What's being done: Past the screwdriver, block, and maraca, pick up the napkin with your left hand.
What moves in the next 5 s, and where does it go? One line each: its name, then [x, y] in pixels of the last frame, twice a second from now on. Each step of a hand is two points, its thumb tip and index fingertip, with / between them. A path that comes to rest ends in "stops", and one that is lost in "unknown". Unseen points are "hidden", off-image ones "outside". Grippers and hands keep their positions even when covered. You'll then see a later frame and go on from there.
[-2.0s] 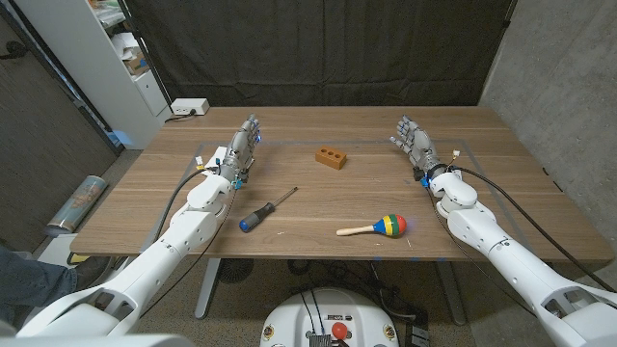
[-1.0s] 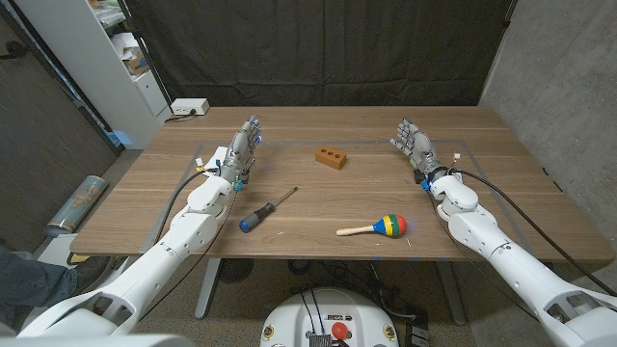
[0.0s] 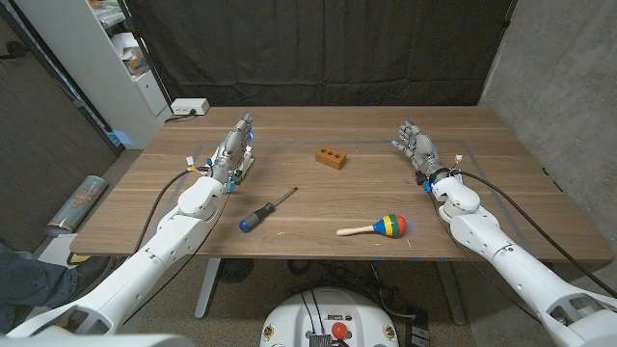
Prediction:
left robot hand: [247, 115]/[251, 119] [242, 114]/[245, 118] [237, 114]/[239, 118] [231, 115]/[232, 118] [224, 115]/[225, 118] [220, 115]/[219, 117] [218, 115]/[215, 116] [217, 116]/[212, 116] [218, 118]/[209, 116] [222, 121]/[207, 117] [226, 124]/[207, 117]

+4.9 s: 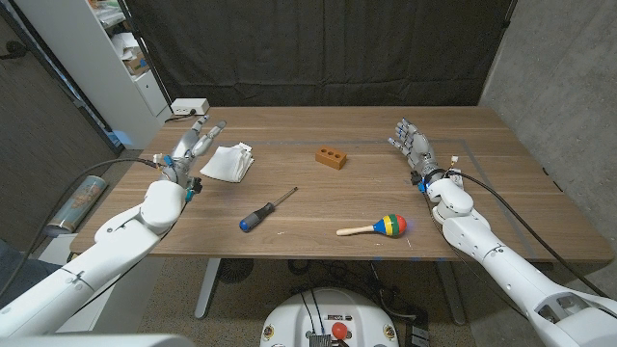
left robot hand: [225, 123]/[206, 117] [229, 127]/[209, 118] [234, 131]/[212, 119] [237, 135]/[214, 121] [238, 138]/[216, 121] [239, 142]/[217, 122] [239, 146]/[218, 125] [240, 150]/[219, 128] [242, 153]/[221, 133] [243, 157]/[222, 137] [244, 160]/[223, 142]

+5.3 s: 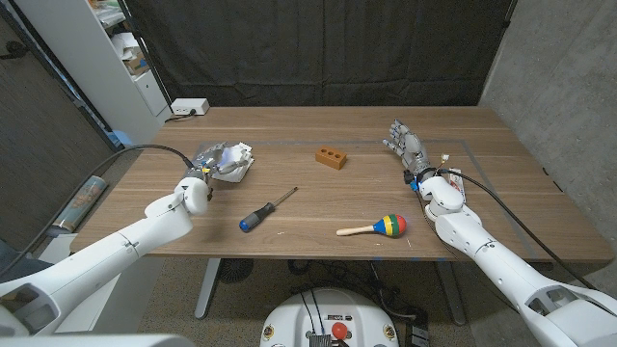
white paper napkin: [228, 163] [230, 163] [231, 163] [231, 163] [234, 162] [238, 163] [238, 166] [235, 165] [231, 160] [229, 151] [230, 145]
left robot hand: [247, 162]/[224, 145] [247, 167]/[226, 151] [245, 171]/[227, 156] [243, 173]/[230, 156] [241, 173]/[233, 157] [236, 175]/[234, 160] [233, 177]/[231, 163] [230, 175]/[228, 161] [227, 170]/[224, 156] [226, 162]/[222, 148] [225, 155]/[222, 142]

